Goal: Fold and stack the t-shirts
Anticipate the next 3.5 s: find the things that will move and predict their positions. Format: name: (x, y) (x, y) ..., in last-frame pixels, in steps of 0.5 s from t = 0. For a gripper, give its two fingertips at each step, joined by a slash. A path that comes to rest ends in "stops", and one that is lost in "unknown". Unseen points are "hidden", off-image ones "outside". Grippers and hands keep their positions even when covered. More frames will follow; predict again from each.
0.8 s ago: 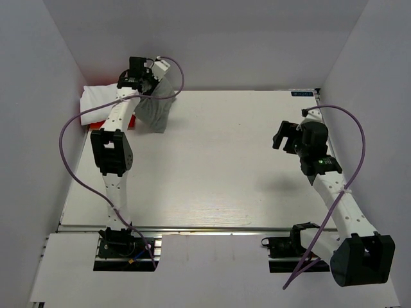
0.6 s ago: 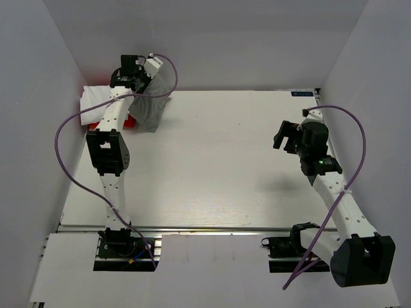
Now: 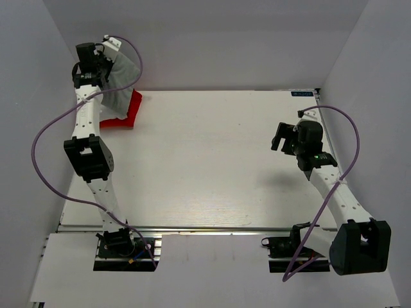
grey t-shirt: (117, 87) (115, 90) (112, 93) (107, 97) (103, 100) stops
robot's left gripper: (103, 69)/(103, 69) (99, 76)/(99, 76) (93, 81)/(93, 81) (92, 90)/(94, 90) (78, 88)/(98, 88) (106, 95)/(125, 96) (159, 111)/(179, 113) (163, 117)/(184, 120)
robot's right gripper: (274, 140)/(294, 144) (273, 143)/(293, 146) (272, 143)/(291, 146) (270, 140)/(290, 143) (269, 141)/(289, 144) (267, 138)/(286, 141) (266, 142)/(284, 146) (265, 146)/(283, 149)

